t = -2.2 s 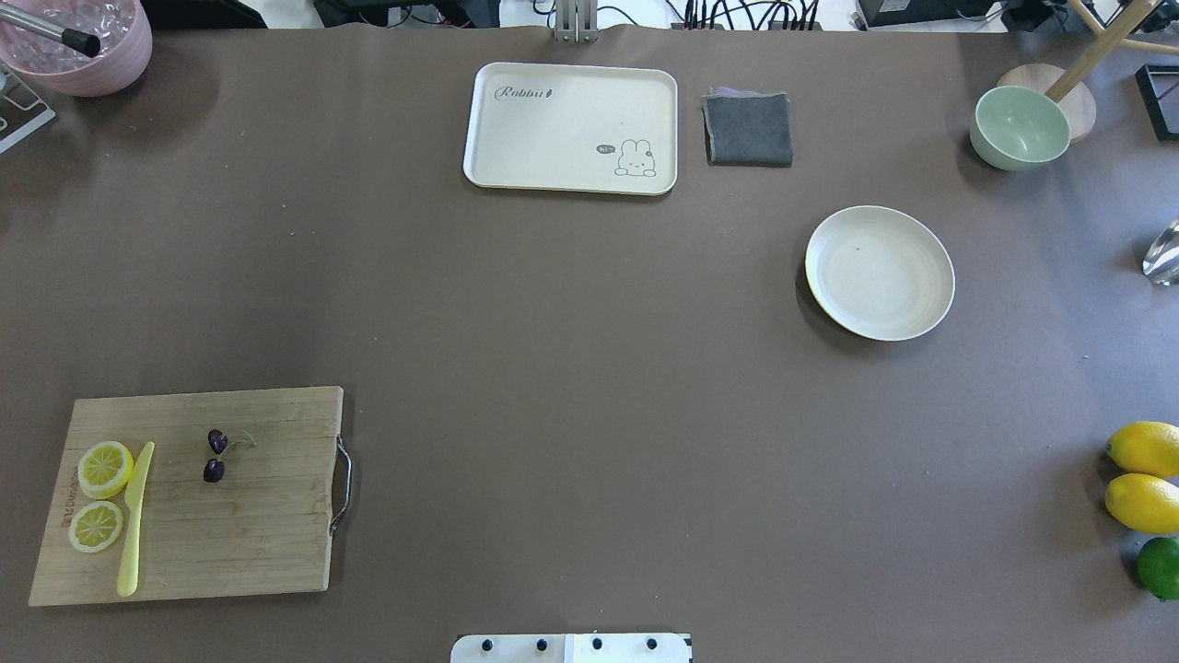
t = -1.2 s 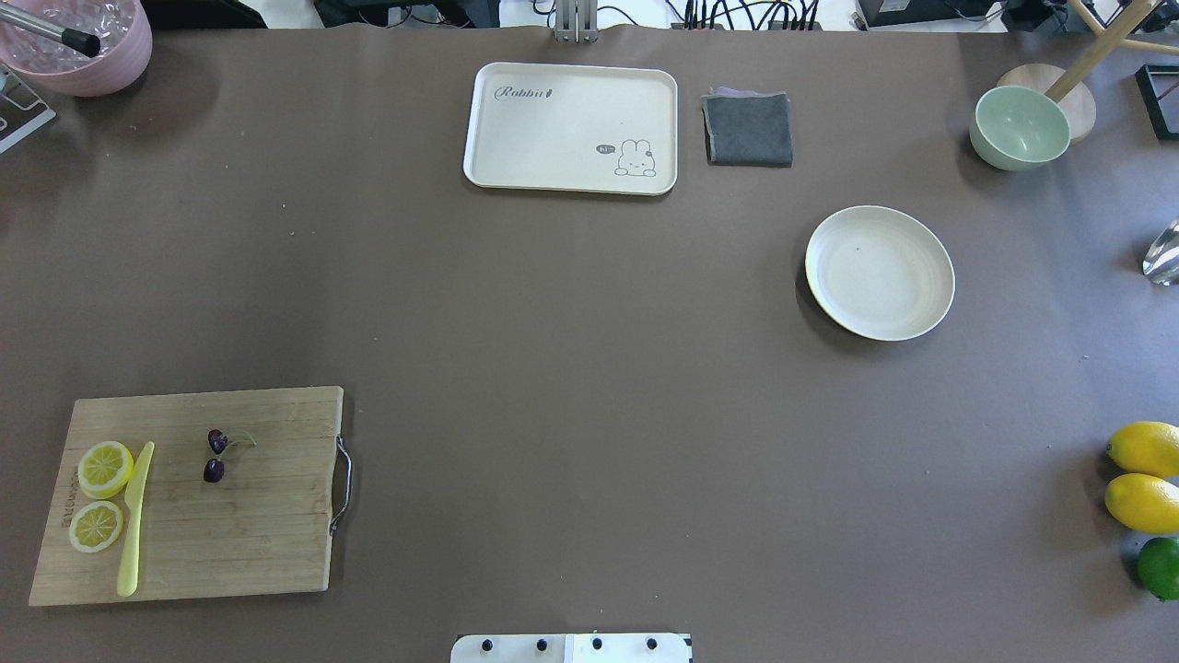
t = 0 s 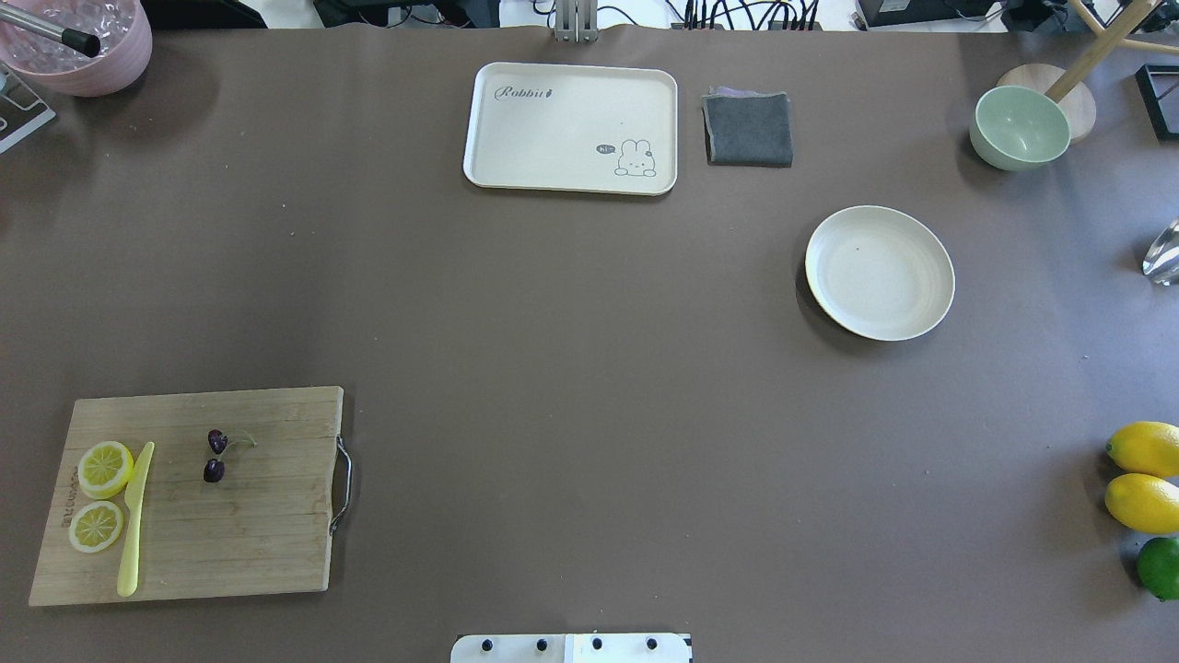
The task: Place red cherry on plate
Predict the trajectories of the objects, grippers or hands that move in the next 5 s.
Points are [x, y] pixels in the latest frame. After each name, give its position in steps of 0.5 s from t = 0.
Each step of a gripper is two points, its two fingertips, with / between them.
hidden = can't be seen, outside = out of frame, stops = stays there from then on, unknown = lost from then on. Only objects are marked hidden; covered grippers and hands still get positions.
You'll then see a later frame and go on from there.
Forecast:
robot's right gripper: outside outside outside outside outside outside outside [1106, 176]/[1172, 173] [1010, 207]/[1071, 203] [936, 253]/[995, 249] [922, 277]/[979, 274]

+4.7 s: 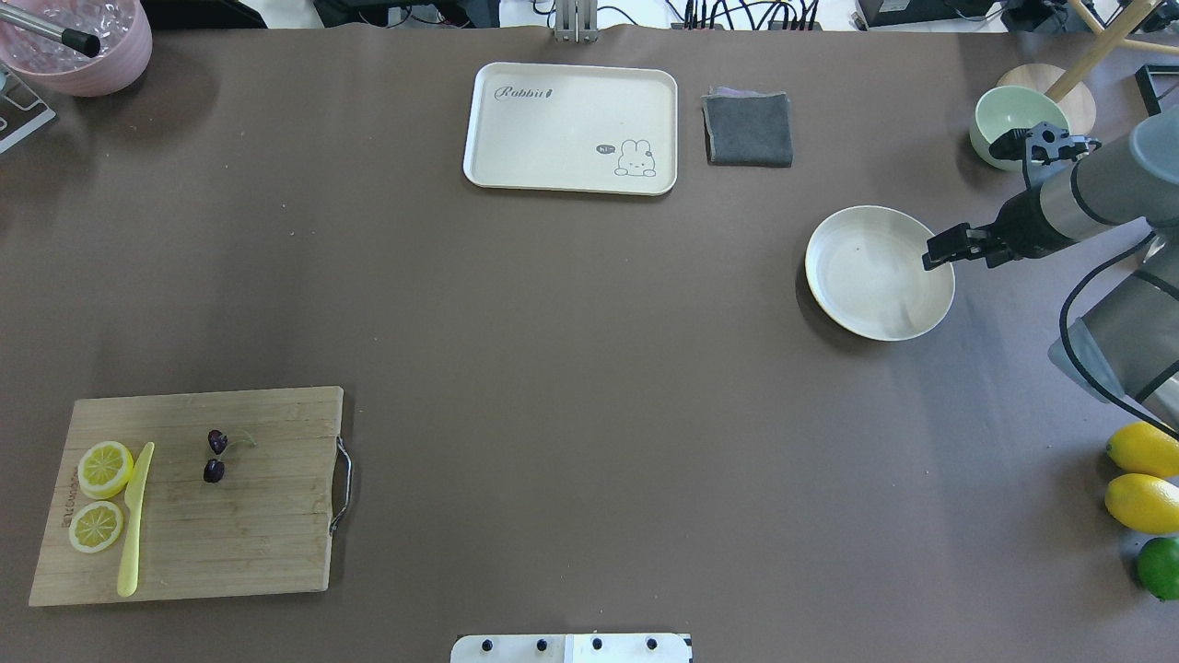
round white plate: [881, 273] [881, 273] [879, 274] [880, 261] [886, 236] [783, 216] [618, 277] [548, 321] [558, 323] stops
robot's right gripper: [928, 263]/[986, 261] [922, 279]/[975, 277] [931, 276]/[942, 275] [943, 262]/[950, 262] [971, 236]/[973, 237] [852, 217]/[855, 217] [673, 280]/[675, 281] [622, 322]/[624, 322] [634, 319]/[637, 320] [630, 314]/[652, 318] [666, 263]/[727, 279]

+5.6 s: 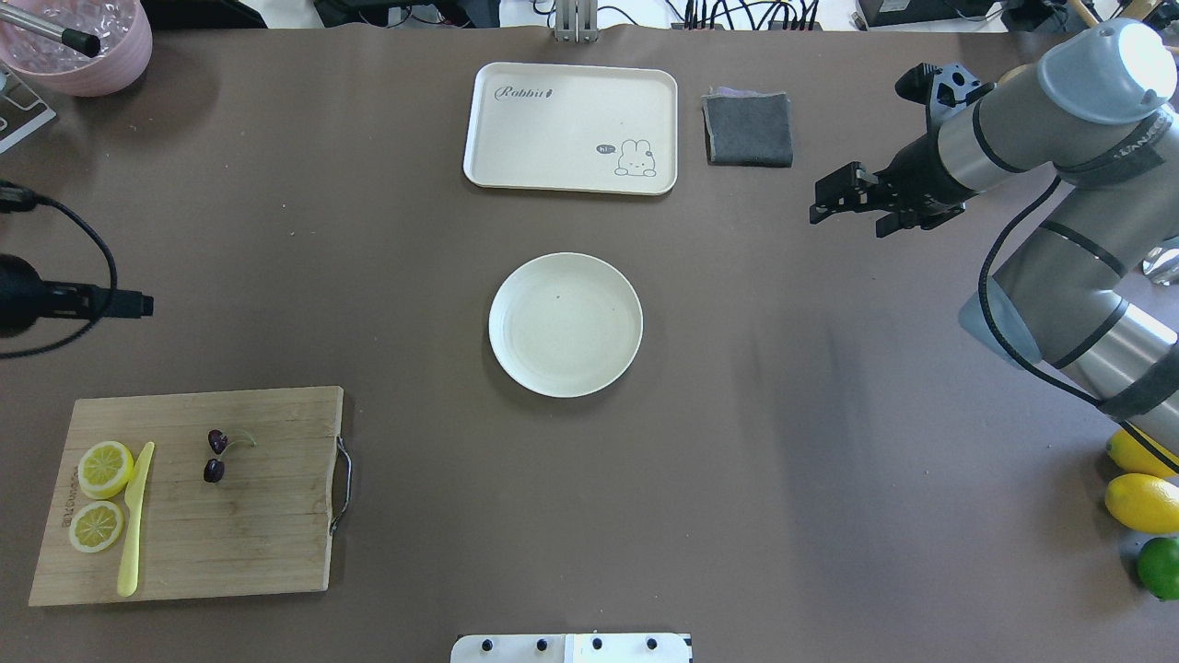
pair of dark red cherries: [217, 455] [217, 455] [217, 455] [217, 455] [217, 454] [222, 447] [338, 400] [455, 354] [539, 325] [556, 333] [572, 341]
robot's left gripper: [78, 295]/[150, 301] [165, 393]/[236, 390] [185, 428]/[255, 427] [193, 437]/[251, 437] [219, 437]/[230, 437] [219, 422]/[225, 422] [275, 369]/[282, 369] [462, 307]/[468, 307] [549, 307]/[556, 307] [563, 328]/[569, 327] [551, 326]/[588, 323]

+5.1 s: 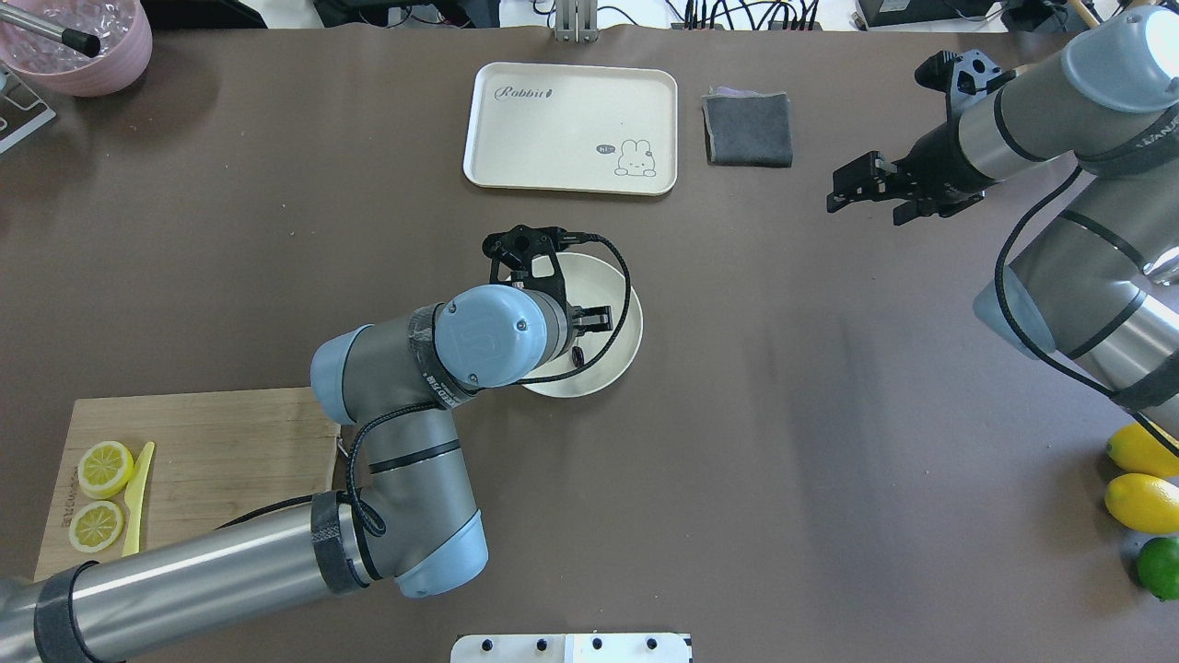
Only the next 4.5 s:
robot's left gripper: [545, 322]/[591, 318] [470, 231]/[540, 238] [271, 127]/[344, 145] [47, 45]/[130, 77] outside outside outside outside stops
robot's right gripper: [832, 205]/[893, 217] [889, 184]/[954, 193] [1017, 180]/[1088, 177] [1162, 205]/outside outside outside stops

